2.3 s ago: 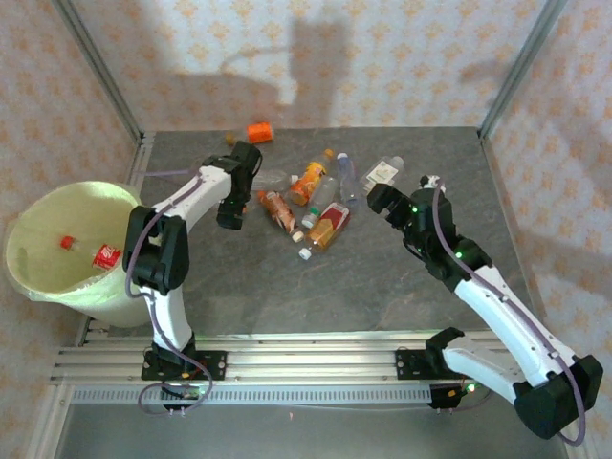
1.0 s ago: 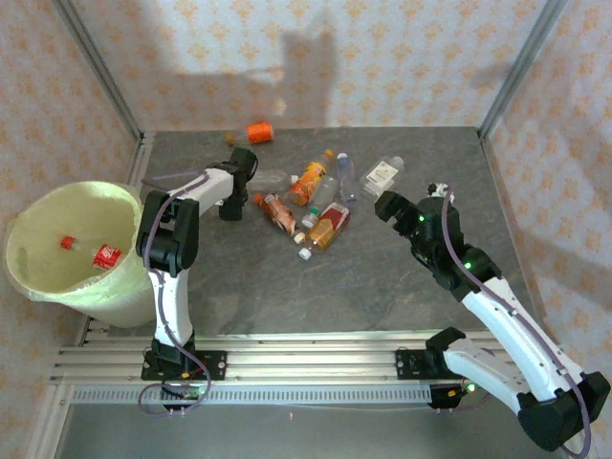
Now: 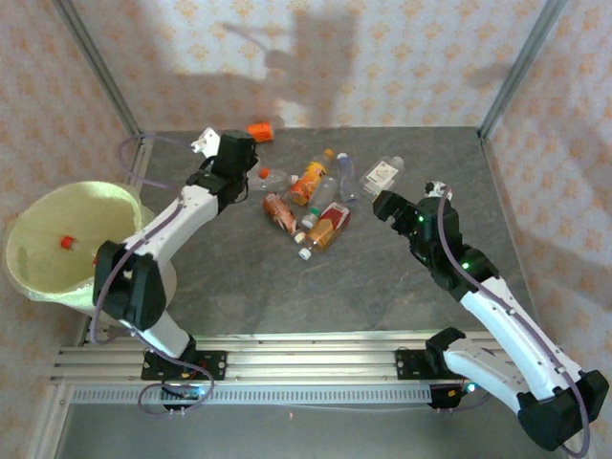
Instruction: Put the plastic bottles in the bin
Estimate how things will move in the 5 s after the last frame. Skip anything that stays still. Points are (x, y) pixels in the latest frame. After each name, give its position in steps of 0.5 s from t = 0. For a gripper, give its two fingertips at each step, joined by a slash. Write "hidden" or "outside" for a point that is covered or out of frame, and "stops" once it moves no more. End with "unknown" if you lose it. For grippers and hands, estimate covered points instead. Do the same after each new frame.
clear bottle with orange cap: (238, 163) (184, 155) (109, 168) (53, 196) hidden (107, 255) hidden hidden hidden hidden hidden
left gripper: (246, 153)/(237, 176) (189, 144)/(180, 169) (116, 158)/(110, 184) (73, 193)/(63, 218) (90, 215)/(72, 240) (121, 214)/(56, 245) (152, 194)/(116, 220) (182, 175)/(177, 194) (205, 165)/(215, 182) (224, 168)/(233, 184) (251, 176)/(257, 192)
right gripper: (377, 210)/(385, 195) (373, 207)/(381, 192) (370, 204)/(377, 188) (366, 205)/(373, 189) (356, 200)/(363, 184) (354, 199)/(363, 185) (345, 202)/(360, 202) (335, 205)/(357, 219) (331, 208)/(356, 230) (334, 214)/(356, 236) (336, 211)/(354, 232)

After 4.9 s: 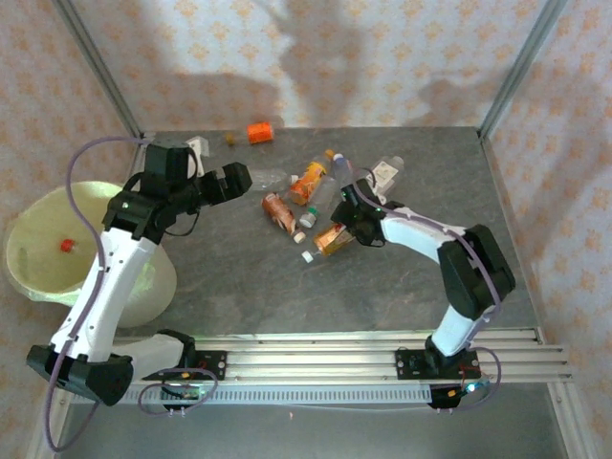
bottle with red and gold label: (336, 237) (326, 218) (324, 212) (322, 210) (311, 205) (283, 188) (237, 163) (171, 156) (99, 182) (54, 225) hidden
left gripper: (237, 170)/(246, 186) (287, 190)/(288, 209) (322, 207)/(322, 230) (324, 206)/(325, 228) (308, 203)/(311, 224) (276, 192)/(289, 203) (229, 174)/(252, 177) (169, 169)/(187, 175) (111, 193)/(98, 210) (75, 227)/(52, 251) (88, 237)/(42, 263)
right gripper: (337, 218)/(356, 240) (333, 197)/(350, 215) (330, 193)/(348, 208) (331, 191)/(349, 207) (338, 176)/(356, 197) (346, 180)/(360, 183) (350, 190)/(360, 176) (348, 191)/(357, 176) (340, 190)/(350, 174) (336, 189)/(345, 174) (334, 189)/(344, 173)

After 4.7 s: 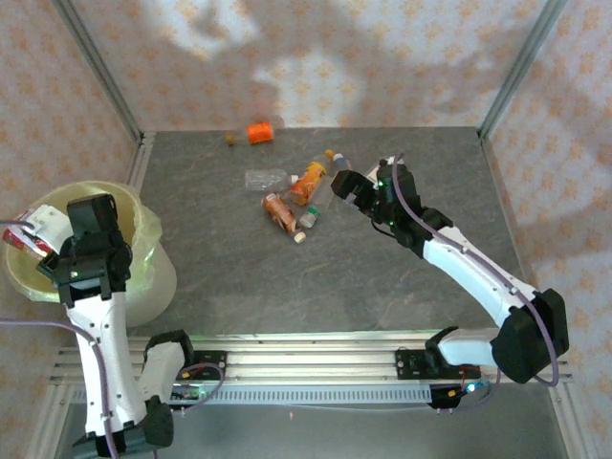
bottle with red and gold label: (44, 248) hidden hidden hidden (84, 275) stops
brown bottle with cream cap: (281, 215) (281, 215) (281, 215) (281, 215) (281, 215) (281, 215) (281, 215) (281, 215) (282, 217) (279, 205) (254, 188)
left gripper: (67, 244)/(45, 268) (99, 233)/(41, 261) (144, 209)/(110, 233) (192, 183)/(184, 203) (231, 167)/(240, 184) (260, 183)/(251, 201) (289, 199)/(262, 218) (295, 206)/(267, 225) (293, 211)/(269, 224) (289, 197)/(267, 208) (264, 180)/(242, 190)
right gripper: (335, 189)/(344, 174) (334, 188)/(343, 173) (342, 193)/(351, 177) (350, 198)/(360, 182) (358, 202)/(368, 186) (369, 207)/(379, 191) (380, 211)/(391, 195) (382, 215)/(392, 199) (380, 218)/(391, 201) (373, 212)/(382, 196) (366, 208)/(376, 192)

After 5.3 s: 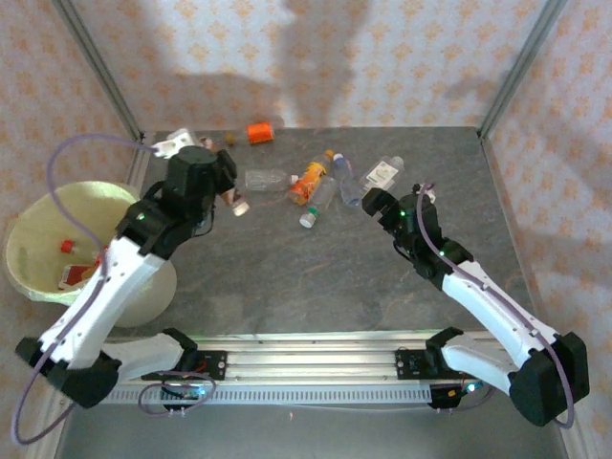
brown bottle with cream cap: (221, 175) (115, 188) (104, 213) (106, 231) (109, 236) hidden hidden (109, 236) stops
square clear bottle with white label: (382, 176) (382, 176) (382, 176) (382, 176) (382, 176) (382, 176) (382, 176) (382, 176) (380, 177) (369, 178) (356, 179)
left gripper: (230, 169)/(208, 182) (126, 184)/(103, 200) (113, 204)/(91, 226) (105, 186)/(107, 204) (121, 159)/(138, 172) (158, 131)/(178, 142) (179, 149)/(198, 157) (222, 159)/(236, 171) (246, 161)/(258, 177) (268, 165)/(277, 181) (292, 169)/(299, 187)
right gripper: (365, 208)/(375, 191) (365, 208)/(375, 193) (356, 219)/(365, 203) (353, 214)/(363, 199) (357, 200)/(371, 191) (362, 180)/(386, 186) (357, 171)/(391, 190) (356, 174)/(393, 195) (358, 179)/(391, 197) (352, 190)/(382, 195) (343, 203)/(370, 194)

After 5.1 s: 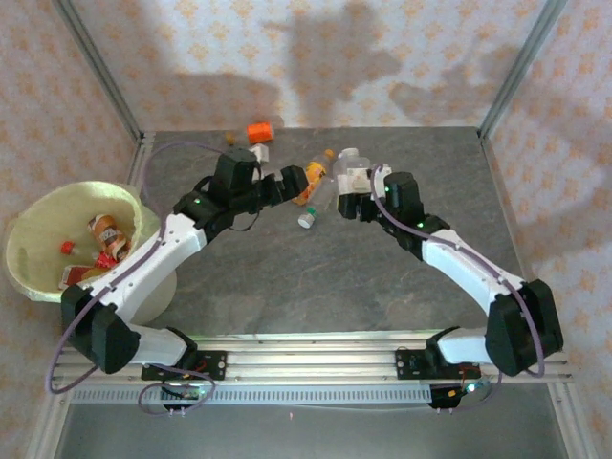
square clear bottle with white label: (353, 179) (326, 189) (313, 190) (311, 187) (292, 184) (234, 177) (182, 174) (90, 196) (82, 208) (94, 216) (92, 217)
left gripper: (297, 170)/(303, 188) (319, 171)/(323, 189) (321, 171)/(324, 190) (317, 174)/(319, 193) (297, 169)/(298, 189) (240, 160)/(242, 184) (186, 154)/(195, 183) (95, 182)/(80, 207) (75, 191)/(61, 217) (73, 195)/(66, 222) (90, 175)/(97, 193)
right gripper: (341, 206)/(368, 193) (320, 221)/(351, 198) (308, 221)/(340, 197) (307, 218)/(338, 195) (313, 221)/(340, 195) (329, 209)/(361, 186) (333, 206)/(367, 183) (327, 206)/(359, 180) (324, 207)/(355, 181) stops

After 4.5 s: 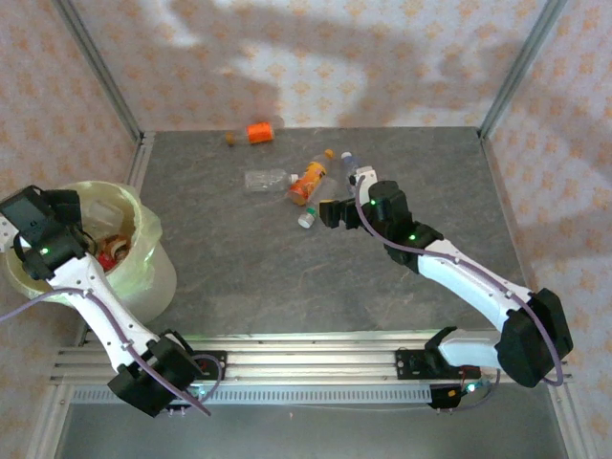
square clear bottle with white label: (94, 216) (92, 217) (91, 218) hidden hidden (80, 223) stops
left gripper: (73, 195)/(66, 222) (90, 175)/(97, 193) (107, 154)/(129, 164) (93, 155)/(119, 164) (102, 148)/(128, 158) (193, 133)/(211, 148) (282, 148)/(274, 178) (275, 163)/(259, 195) (273, 166)/(258, 198) (270, 168)/(257, 196) (264, 166)/(253, 190)
right gripper: (321, 208)/(352, 182) (322, 205)/(354, 179) (322, 201)/(356, 176) (325, 202)/(359, 178) (328, 202)/(360, 179) (349, 195)/(359, 180) (365, 202)/(373, 186) (374, 218)/(379, 201) (373, 221)/(377, 203) (368, 226)/(371, 208) (367, 226)/(369, 208)

